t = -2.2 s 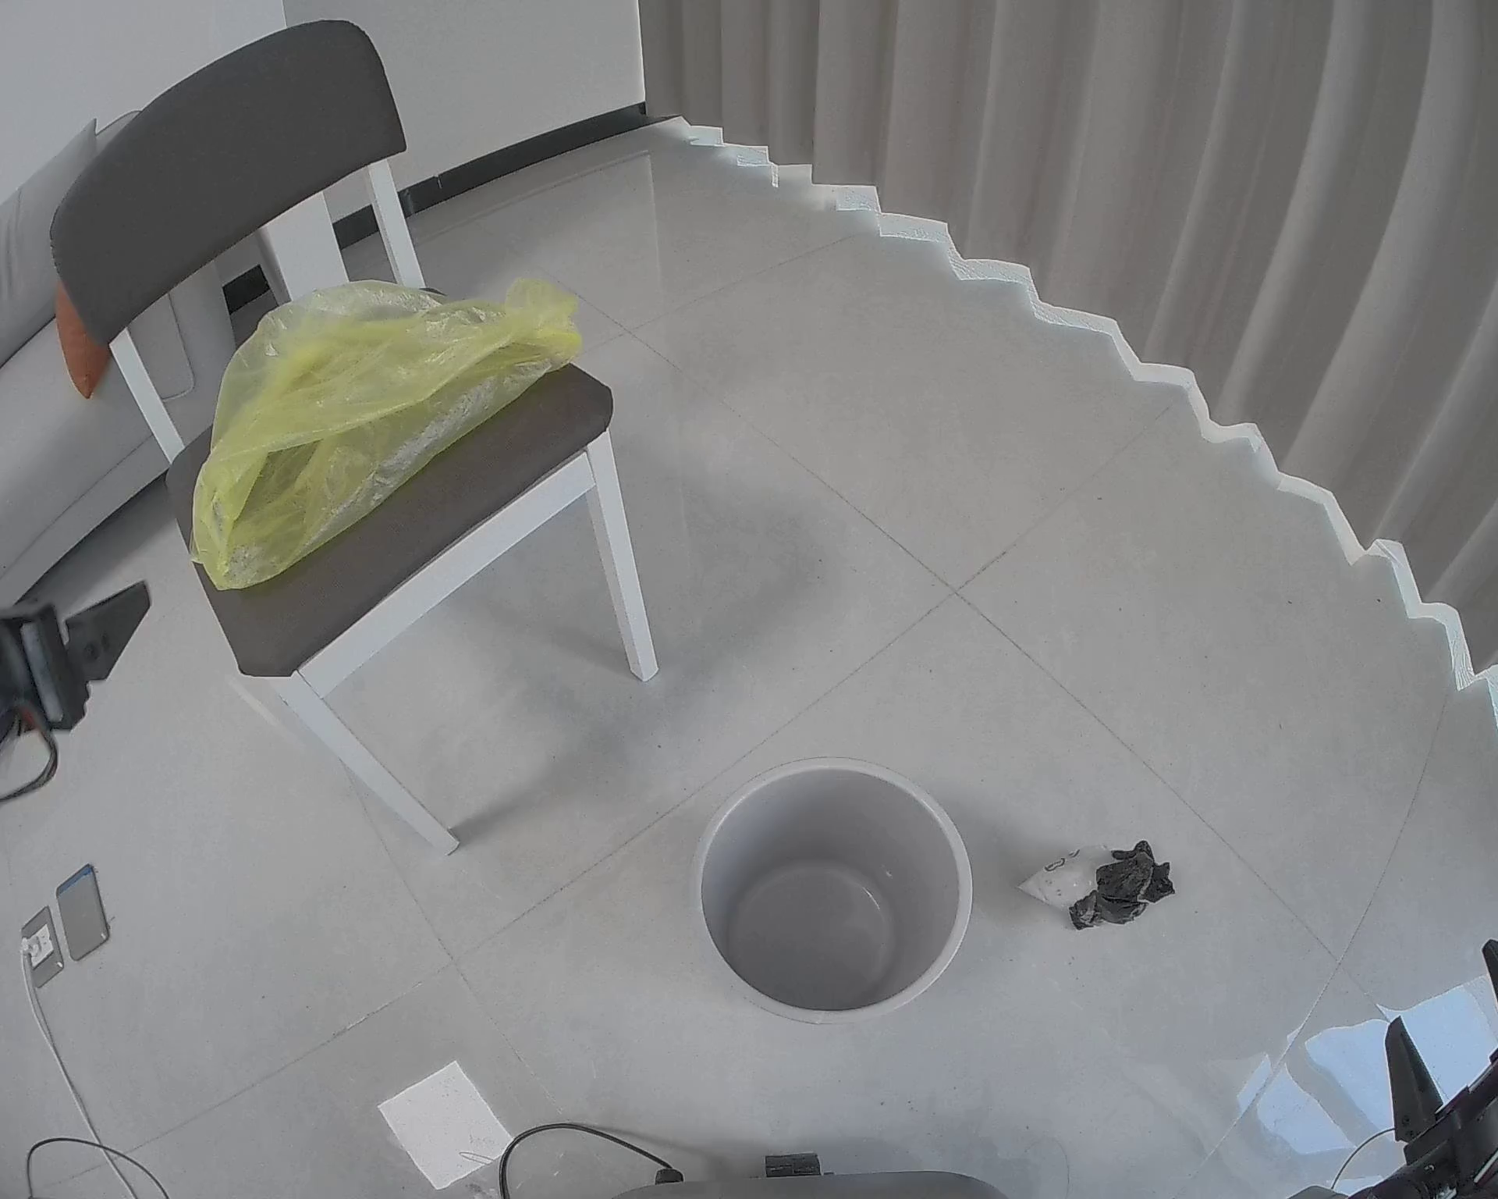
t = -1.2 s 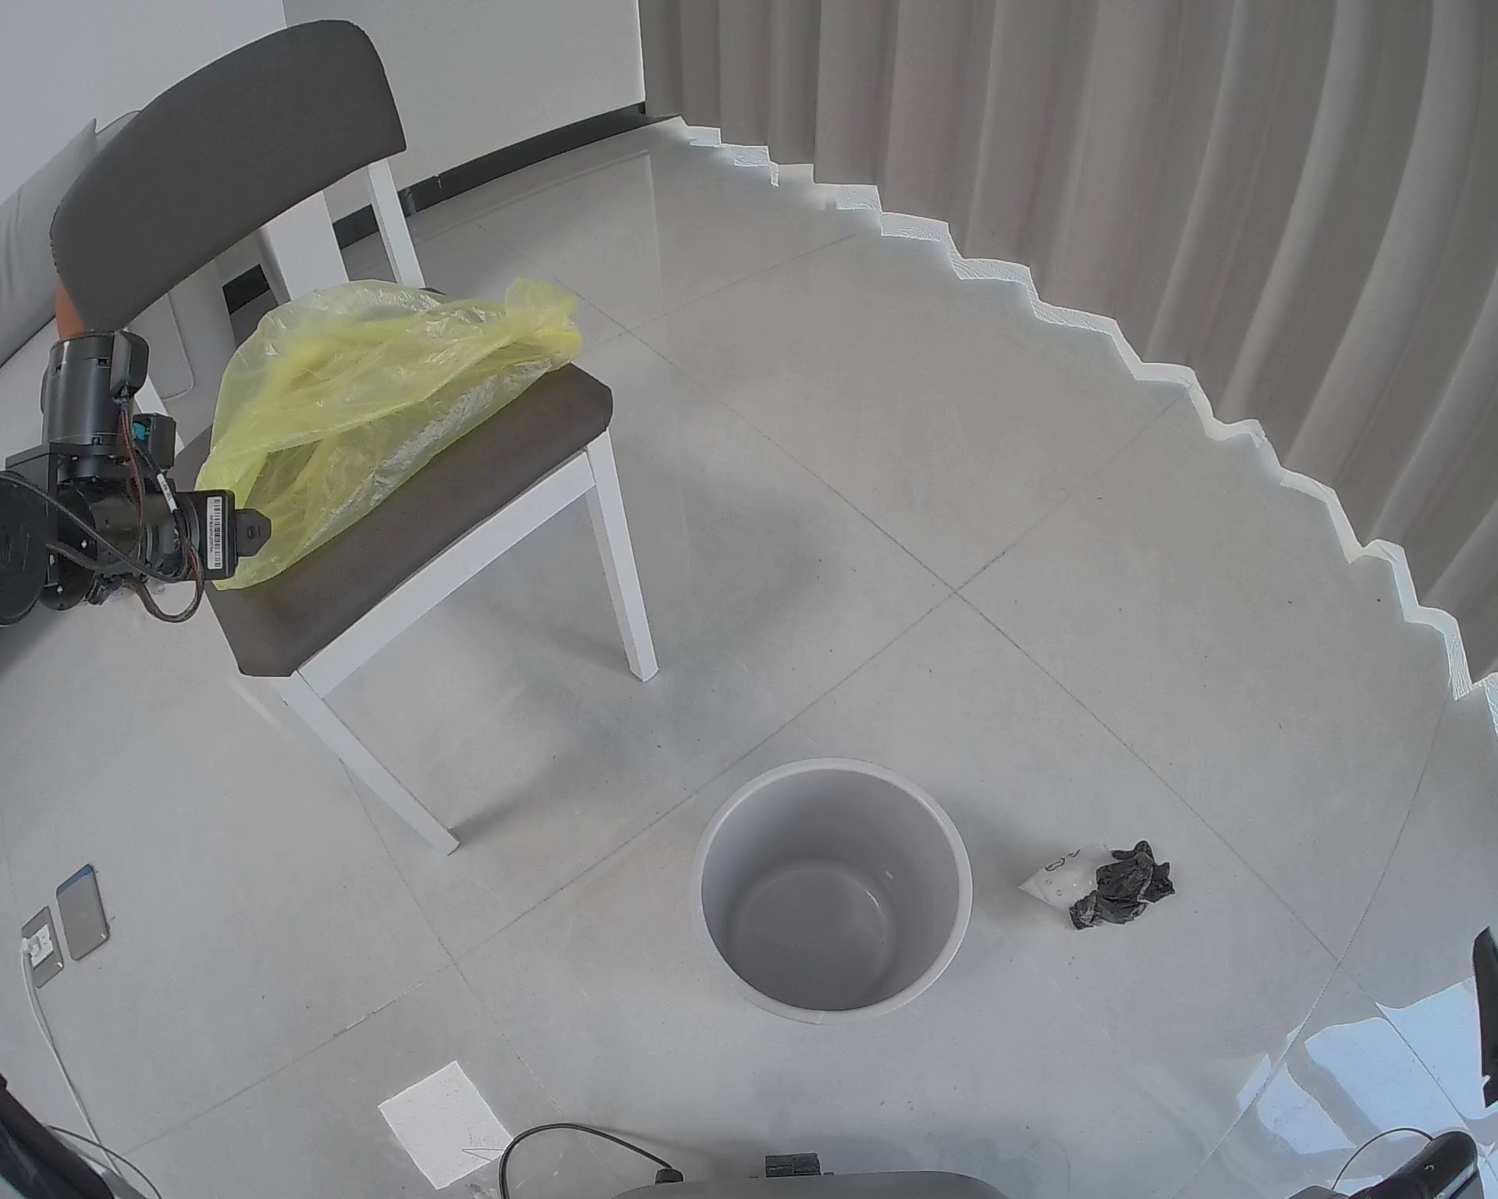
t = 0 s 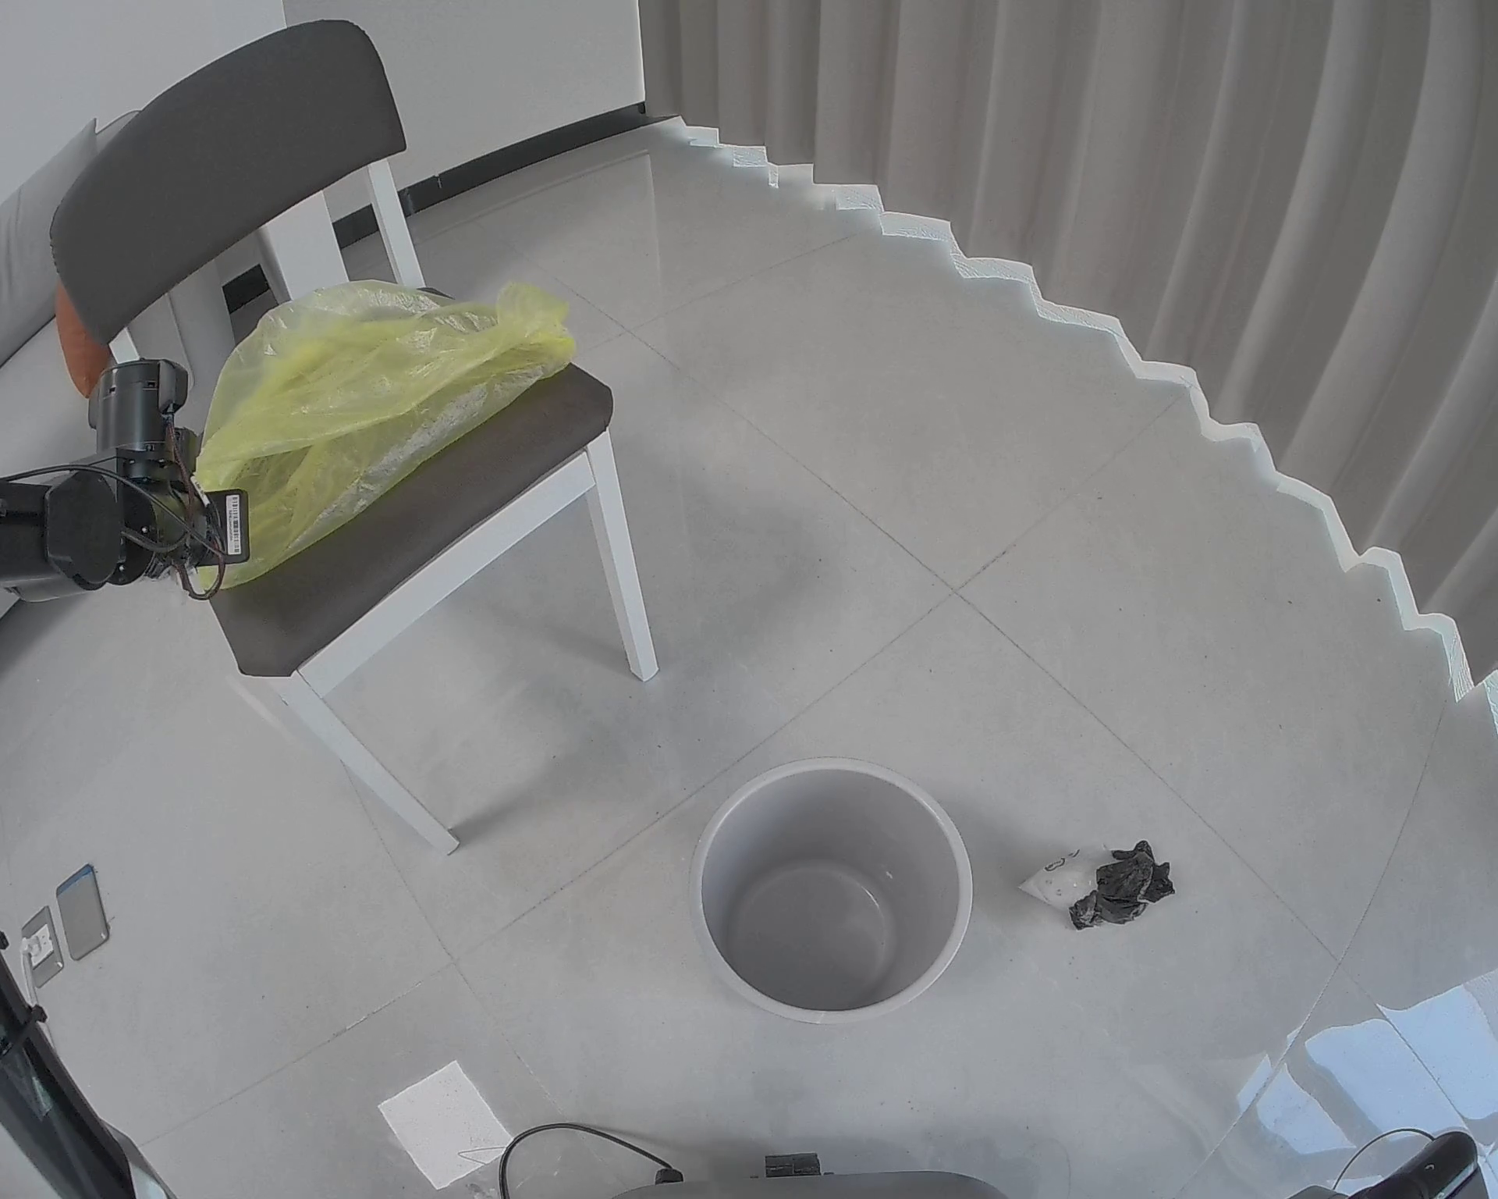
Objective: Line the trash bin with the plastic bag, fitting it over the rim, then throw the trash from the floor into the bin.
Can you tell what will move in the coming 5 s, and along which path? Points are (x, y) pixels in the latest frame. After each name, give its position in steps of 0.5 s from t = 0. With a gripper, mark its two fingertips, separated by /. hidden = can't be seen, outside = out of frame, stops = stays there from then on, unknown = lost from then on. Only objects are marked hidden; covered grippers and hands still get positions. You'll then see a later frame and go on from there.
yellow plastic bag: (358, 410) (382, 346) (405, 283) (476, 252) (564, 251) (581, 274) (572, 273) (574, 269) (596, 269) (625, 258) (709, 321)
robot's left gripper: (213, 537)/(218, 537) (247, 366)/(253, 366) (254, 106)/(259, 109) (212, 34)/(214, 41) outside outside outside outside outside outside (439, 180)/(447, 182)
robot's right gripper: outside outside (1442, 381)/(1490, 392) (1278, 301)/(1345, 318) (1111, 361)/(1192, 355) (1025, 288)/(1120, 295) (980, 439)/(1080, 413) (901, 383)/(1012, 366) (906, 412)/(952, 403) (958, 397)/(963, 397) (997, 399)/(1003, 400)

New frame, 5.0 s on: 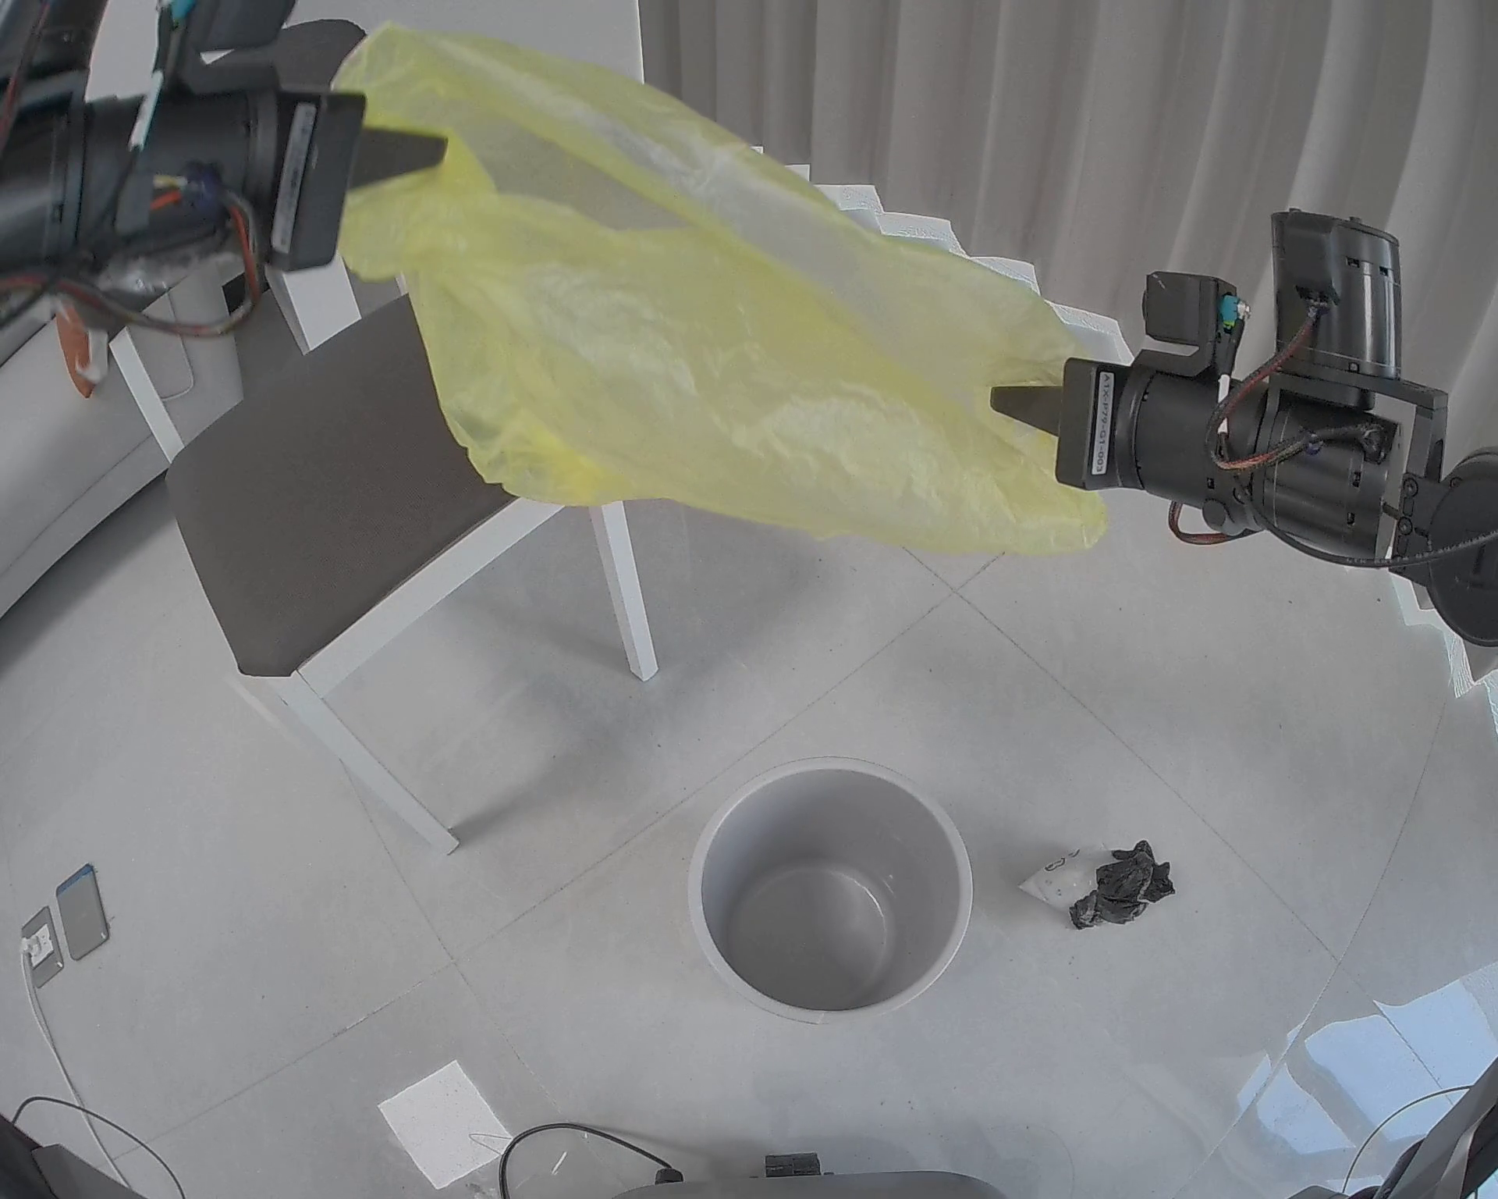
yellow plastic bag: (709, 321) (763, 557) (798, 714) (818, 782) (854, 836) (864, 883) (852, 925) (851, 951) (847, 979) (841, 992) (837, 976)
robot's left gripper: (439, 180)/(447, 182) (496, 480)/(504, 483) (526, 638)/(534, 640) (560, 699)/(567, 701) (644, 777)/(651, 778) (703, 864)/(710, 866) (694, 918)/(701, 919) (690, 953)/(697, 954) (685, 1001)/(692, 1003) (693, 1039)/(700, 1041) (646, 993)/(652, 994)
robot's right gripper: (997, 399)/(1003, 400) (1023, 528)/(1029, 527) (1074, 654)/(1079, 653) (1075, 682)/(1081, 681) (1066, 774)/(1071, 772) (1046, 841)/(1051, 840) (1025, 873)/(1029, 872) (1037, 882)/(1041, 880) (1056, 924)/(1060, 922) (1042, 947)/(1047, 945) (1017, 897)/(1021, 896)

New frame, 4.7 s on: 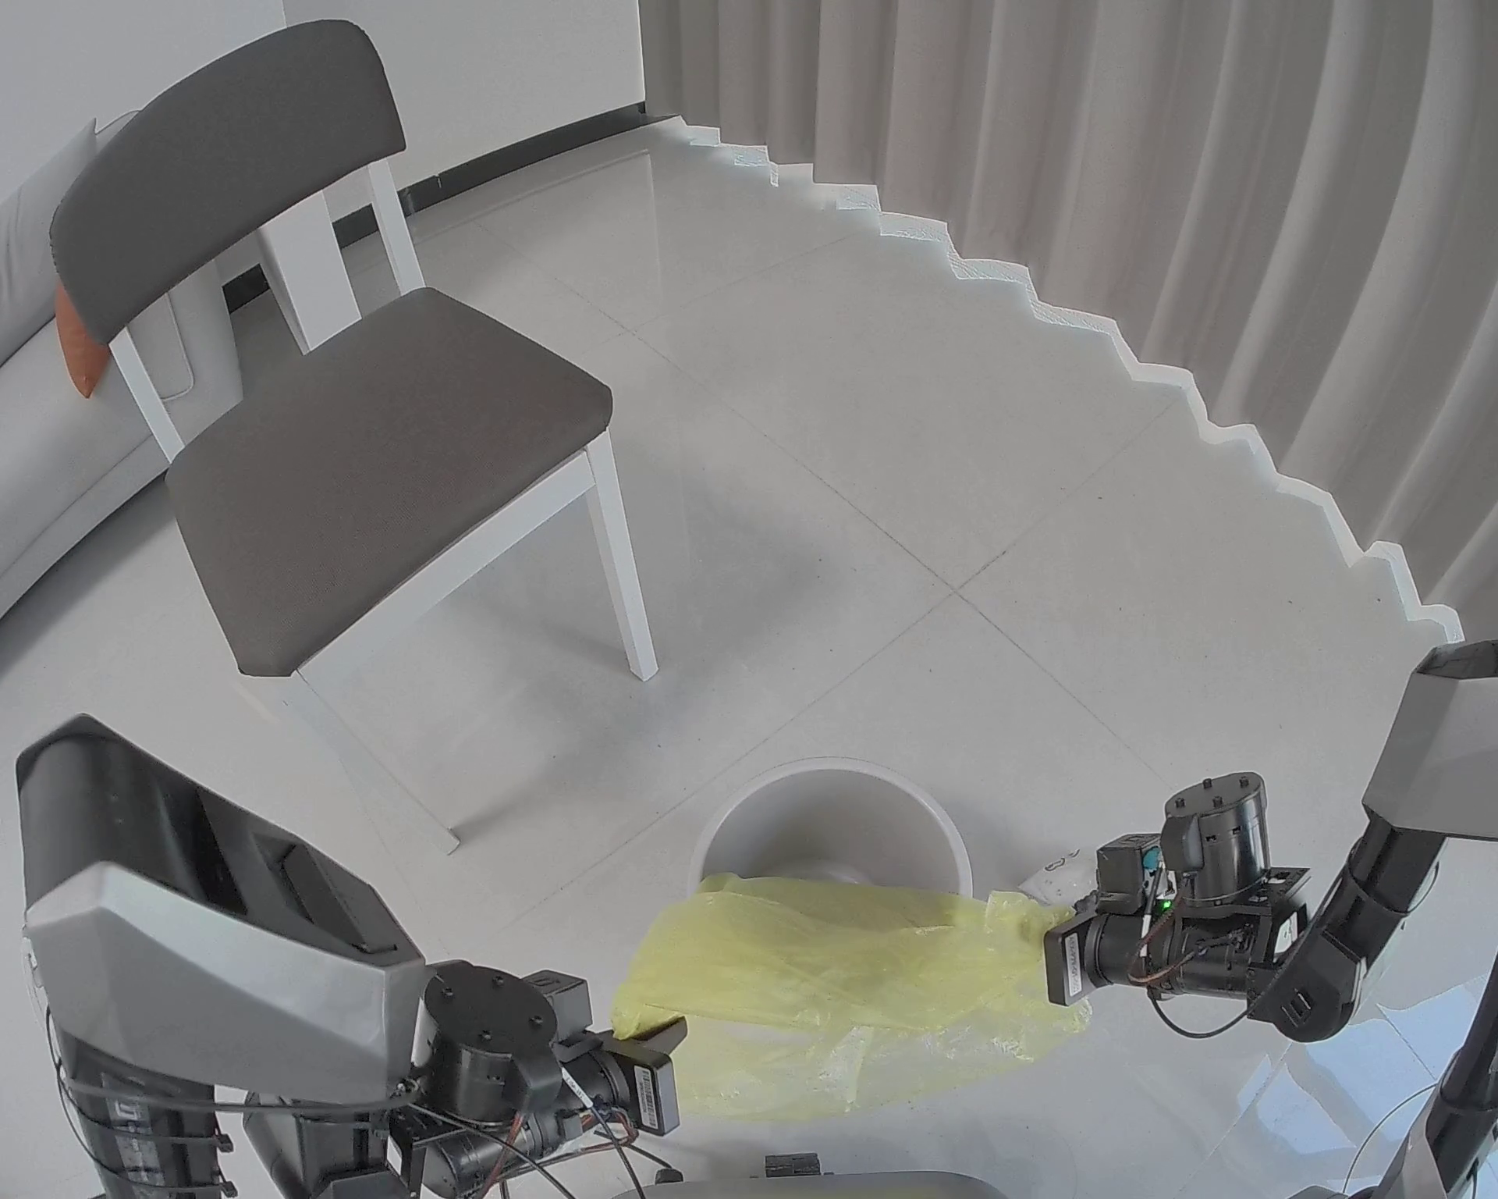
yellow plastic bag: (838, 993) (836, 965) (843, 952) (843, 939) (832, 927) (821, 916) (820, 908) (821, 902) (822, 896) stops
robot's left gripper: (675, 1027)/(681, 1029) (641, 979)/(647, 980) (665, 959)/(671, 960) (677, 944)/(683, 945) (619, 930)/(727, 944) (591, 927)/(701, 941) (569, 932)/(681, 946) (551, 937)/(664, 950) (541, 945)/(655, 958) (537, 953)/(652, 966) (534, 934)/(650, 945)
robot's right gripper: (1023, 925)/(1027, 923) (1028, 890)/(1032, 889) (1031, 895)/(1091, 871) (1007, 889)/(1101, 835) (892, 957)/(985, 849) (819, 914)/(892, 801) (818, 860)/(865, 778) (815, 779)/(817, 774) (795, 731)/(798, 726) (797, 727)/(801, 722) (773, 723)/(839, 627)

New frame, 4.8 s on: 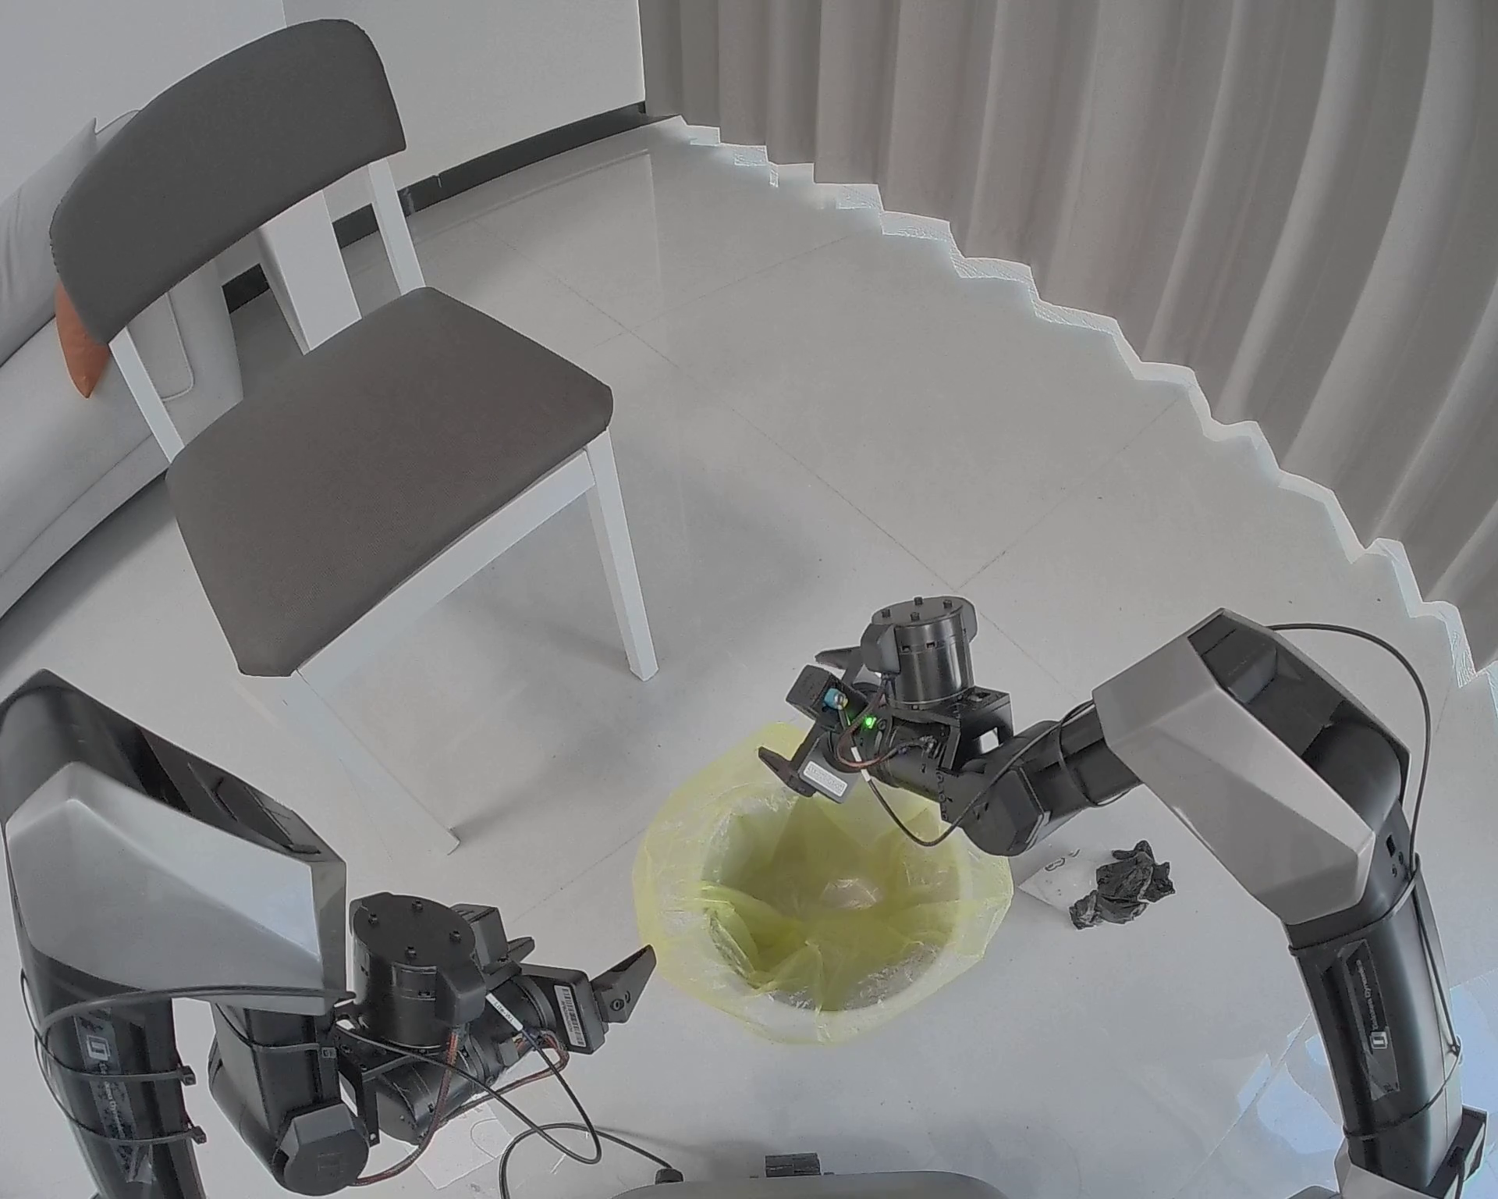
robot's left gripper: (535, 949)/(650, 962) (544, 892)/(660, 905) (570, 849)/(679, 870) (580, 845)/(684, 862) (580, 830)/(680, 842) (577, 838)/(672, 846) (579, 842)/(674, 852) (547, 808)/(646, 815) (542, 793)/(643, 799) (551, 789)/(657, 799) (561, 791)/(670, 805)
robot's right gripper: (766, 747)/(821, 661) (842, 694)/(930, 627) (967, 729)/(1057, 696) (959, 769)/(1046, 737) (958, 775)/(1039, 748) (947, 801)/(1025, 775) (960, 817)/(1037, 791) (1068, 836)/(1142, 800) (1098, 873)/(1168, 840) (1104, 854)/(1172, 825) (1105, 873)/(1174, 842)

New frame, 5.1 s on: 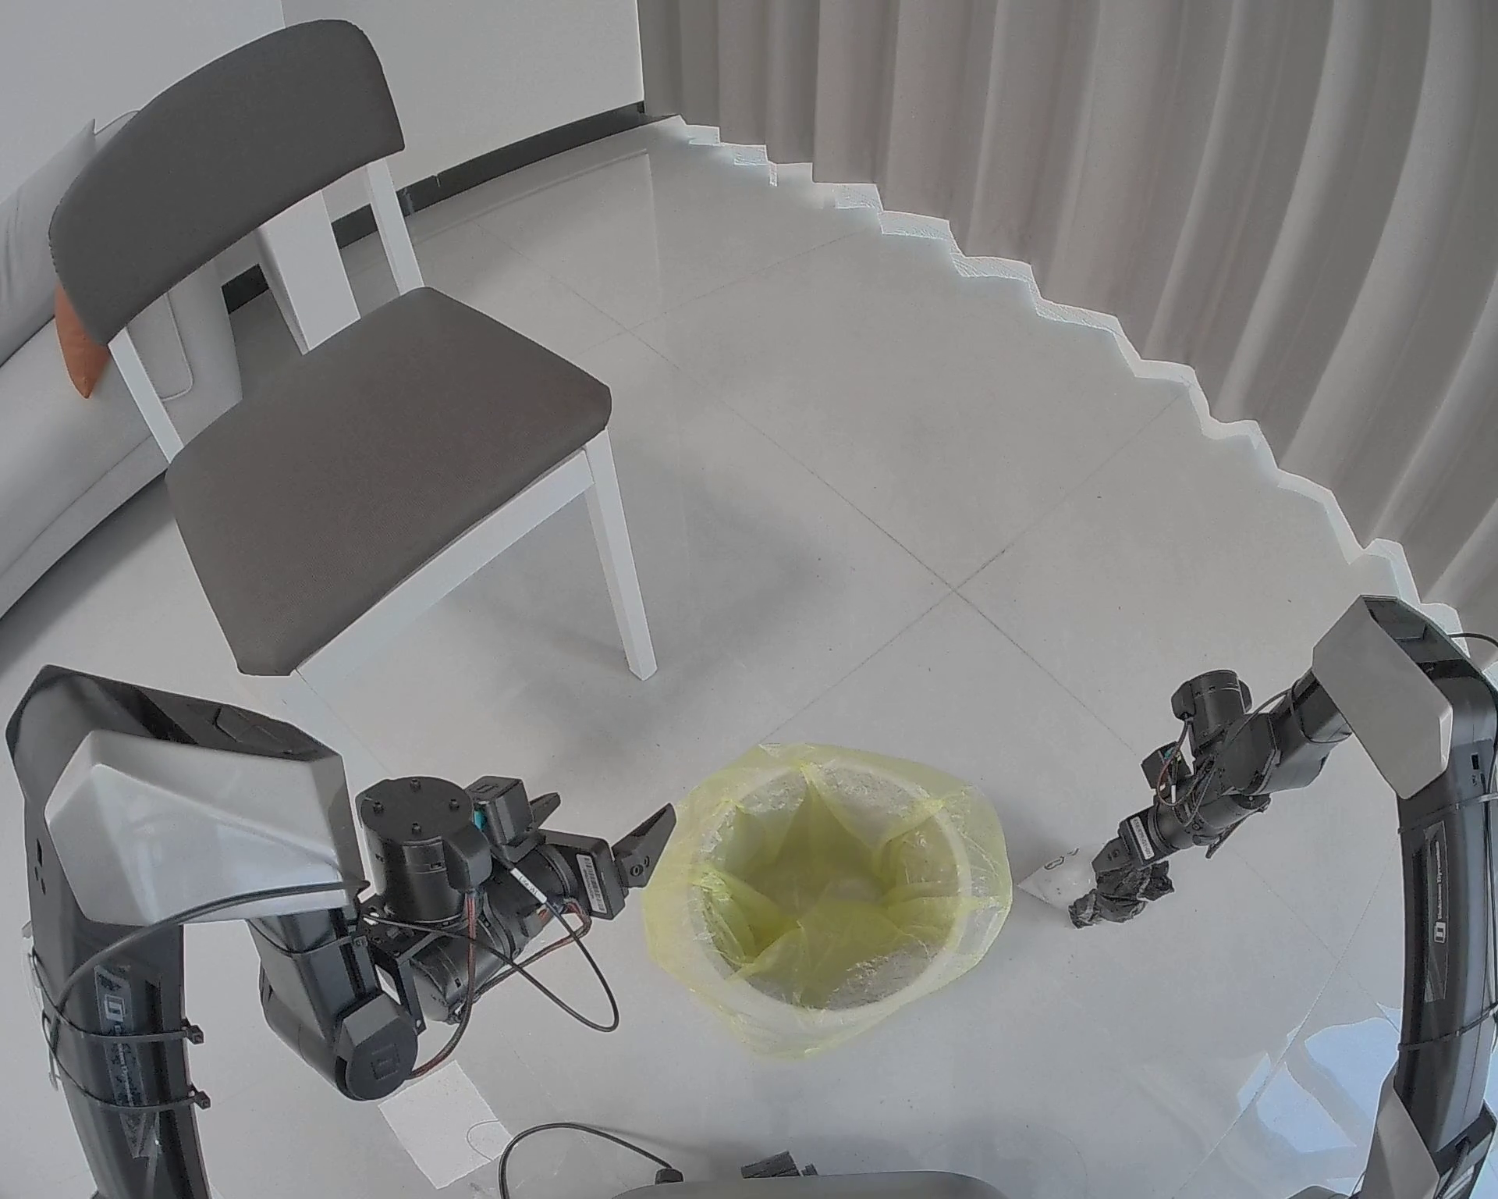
yellow plastic bag: (824, 897) (779, 852) stops
crumpled black plastic: (1123, 885) (1081, 857) (1081, 853) (1081, 851) (1079, 857) (1077, 863) (1077, 858) (1079, 852) (1079, 853) (1086, 857) (1101, 829)
white paper scrap: (1065, 881) (1027, 850) (1026, 847) (1025, 846) (1025, 847) (1025, 848) (1024, 847) (1025, 845) (1024, 846) (1030, 853) (1045, 831)
robot's right gripper: (1103, 863)/(1172, 833) (1101, 850)/(1170, 820) (1060, 827)/(1130, 798) (1040, 767)/(1111, 743) (1033, 822)/(1103, 797) (1050, 840)/(1103, 817) (1092, 825)/(1096, 824) (1066, 830)/(1132, 801) (1062, 849)/(1128, 814) (1099, 841)/(1102, 839) (1121, 822)/(1124, 820)

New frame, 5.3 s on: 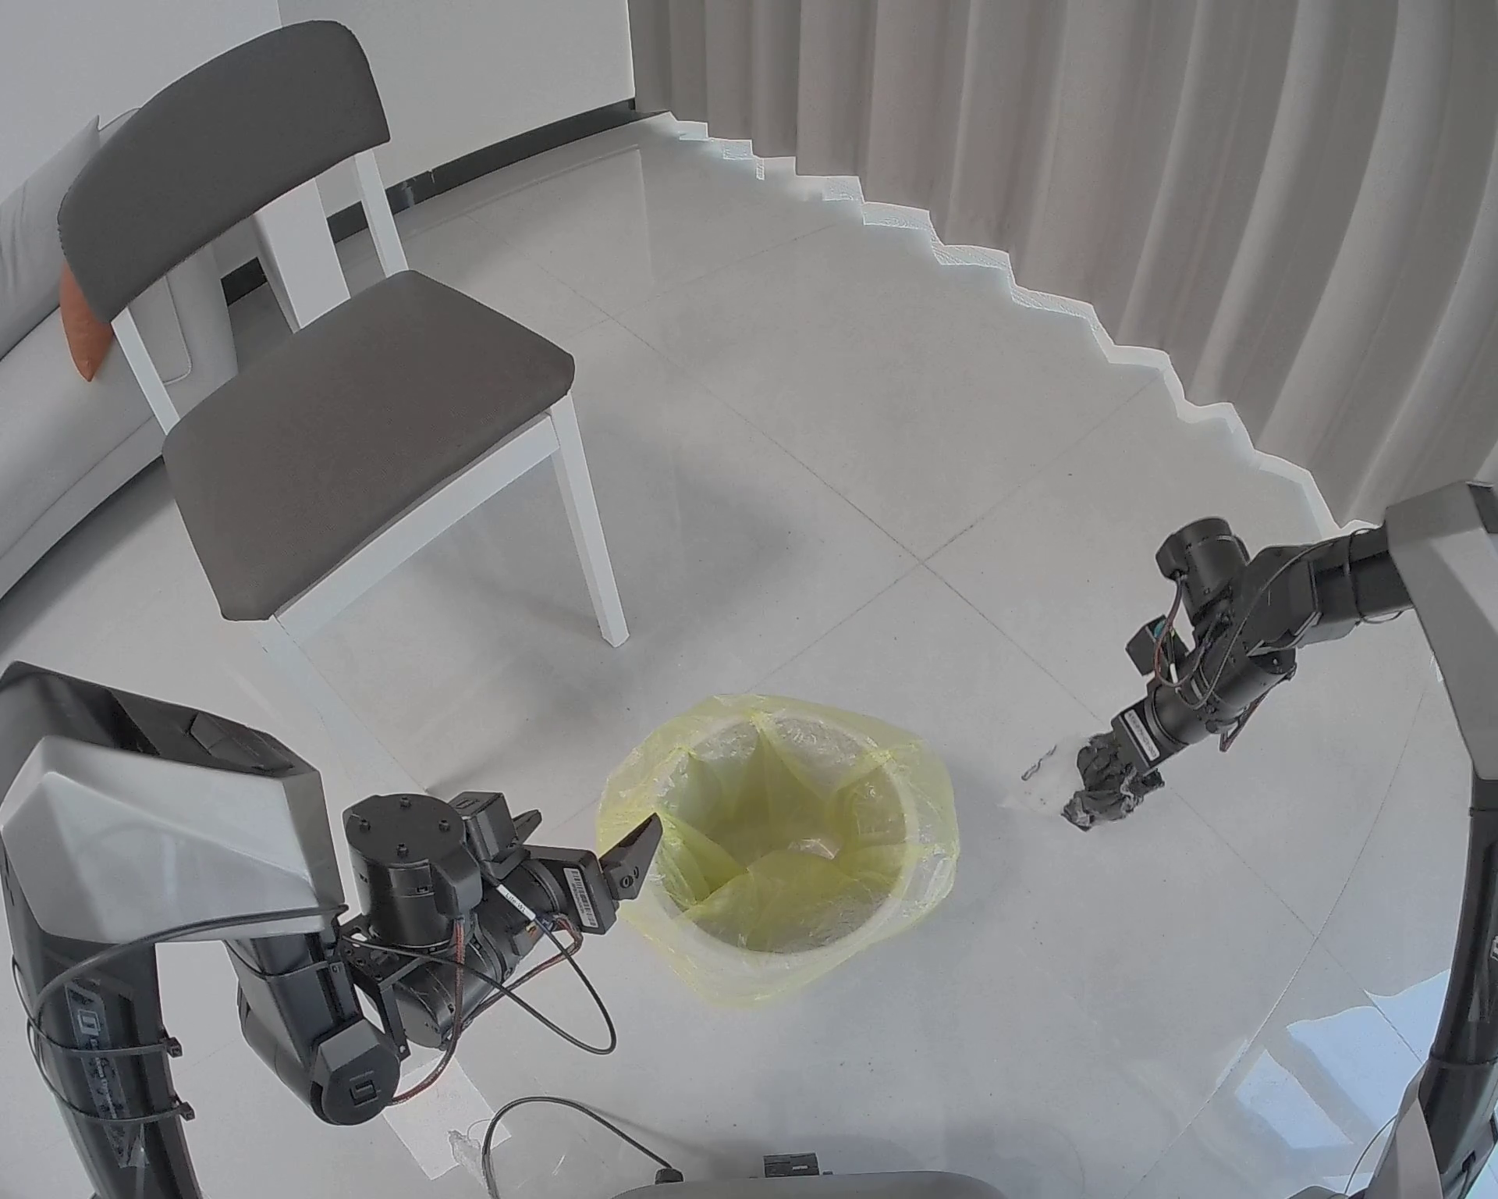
crumpled black plastic: (1109, 782) (989, 704) (831, 698) (786, 822) (810, 815) (803, 855) (805, 862) stops
white paper scrap: (1051, 785) (916, 713) (747, 719) (721, 838) (756, 827) (754, 864) (753, 875) (752, 886) stops
robot's left gripper: (542, 821)/(656, 829) (533, 811)/(648, 817) (516, 815)/(631, 816) (497, 813)/(611, 809) (492, 812)/(605, 807) (492, 810)/(606, 805) (496, 811)/(610, 807) (496, 812)/(610, 808) (501, 823)/(615, 820) (497, 794)/(611, 796) (347, 647)/(461, 638)
robot's right gripper: (1125, 756)/(1129, 754) (1019, 643)/(1023, 639) (851, 684)/(856, 679) (794, 812)/(799, 807) (817, 807)/(821, 803) (808, 844)/(811, 840) (797, 860)/(800, 856) (764, 895)/(836, 833) (788, 816)/(874, 749) (919, 613)/(1029, 551) (1221, 414)/(1320, 392)

